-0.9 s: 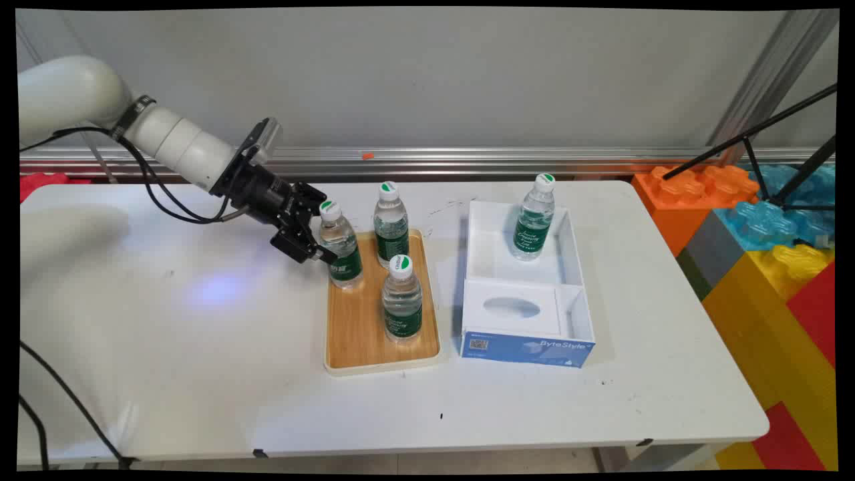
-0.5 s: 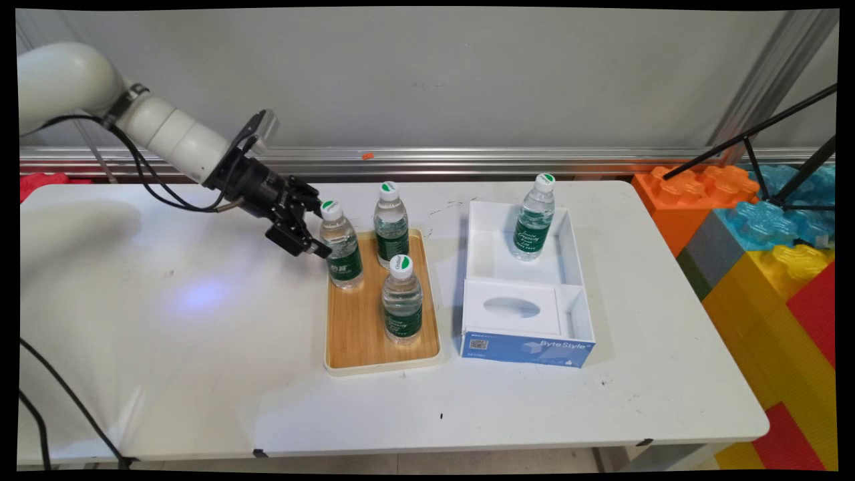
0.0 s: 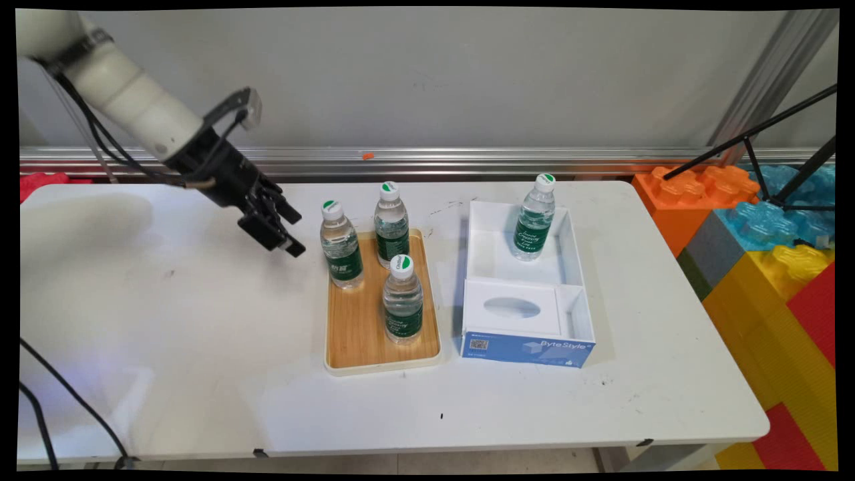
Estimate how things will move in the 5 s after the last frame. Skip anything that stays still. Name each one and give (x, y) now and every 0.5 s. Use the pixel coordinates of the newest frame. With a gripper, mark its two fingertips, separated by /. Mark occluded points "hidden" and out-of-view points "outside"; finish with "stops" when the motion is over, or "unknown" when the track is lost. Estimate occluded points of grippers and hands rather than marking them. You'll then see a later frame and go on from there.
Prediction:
clear water bottle with green label: (534, 218) (534, 218) (534, 218) (534, 218) (534, 218) (534, 218) (533, 218) (536, 215) (541, 196) (543, 142) (537, 92)
black robot gripper: (299, 251)/(297, 219) (337, 214)/(333, 199) (411, 191)/(409, 177) (482, 203)/(486, 190) (514, 221)/(518, 205) (534, 228)/(536, 209) (552, 232)/(549, 212) (554, 230)/(551, 211) (560, 207)/(557, 190) (564, 150)/(563, 133) (559, 100)/(561, 84)

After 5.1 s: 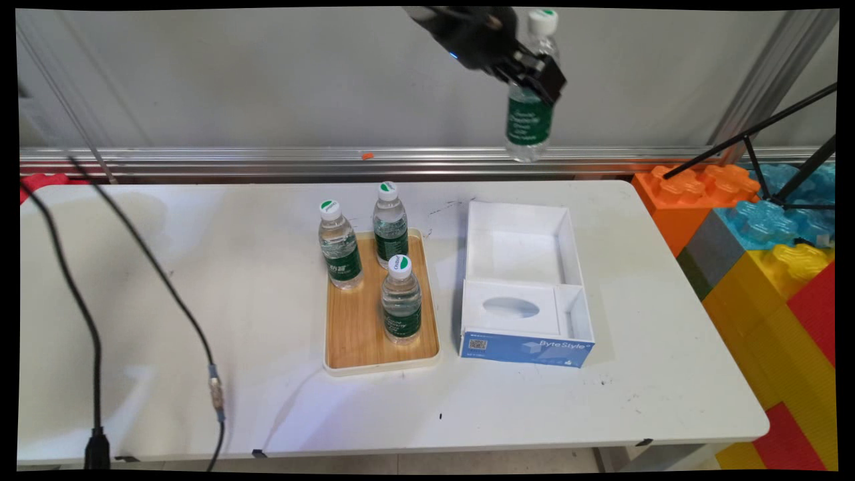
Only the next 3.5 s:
clear water bottle with green label: (533, 87) (459, 88) (348, 154) (300, 213) (306, 243) (318, 265) (331, 281) (345, 297)
black robot gripper: (554, 96)/(557, 80) (477, 95)/(479, 78) (359, 169)/(360, 144) (310, 227)/(311, 193) (313, 257)/(313, 220) (324, 280)/(323, 242) (337, 297)/(335, 257) (351, 312)/(347, 271)

